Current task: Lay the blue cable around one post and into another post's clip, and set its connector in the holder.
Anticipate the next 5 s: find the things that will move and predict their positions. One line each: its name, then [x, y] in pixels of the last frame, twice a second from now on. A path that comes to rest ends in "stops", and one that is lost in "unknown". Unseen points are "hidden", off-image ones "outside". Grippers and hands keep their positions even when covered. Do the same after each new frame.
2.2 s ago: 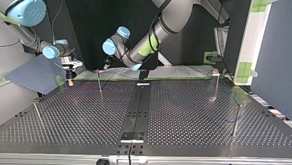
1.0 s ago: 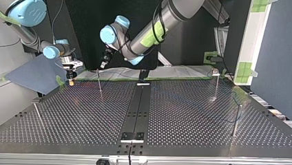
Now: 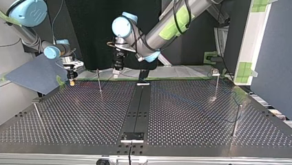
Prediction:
robot's left gripper: [115, 75] [120, 75] [127, 71] [133, 67] [140, 60] [146, 50] [153, 42] [160, 33] [165, 26] [167, 26] [168, 27]
robot's right gripper: [74, 82] [75, 82] [75, 82] [75, 83] [76, 83] [77, 83] [75, 83] [72, 85] [71, 87] [67, 93] [65, 96]

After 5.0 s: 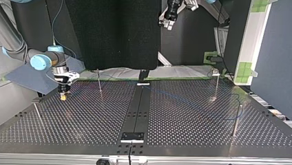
blue cable: [159, 91] [158, 90] [154, 89] [151, 88] [146, 87] [144, 86] stops
robot's left gripper: [168, 27] [168, 29] [168, 30] [168, 30] [169, 30] [170, 31] [170, 30] [171, 30] stops
robot's right gripper: [65, 96] [64, 93] [61, 92] [52, 95] [43, 95] [38, 93] [38, 92] [36, 92] [35, 92] [35, 93] [35, 94]

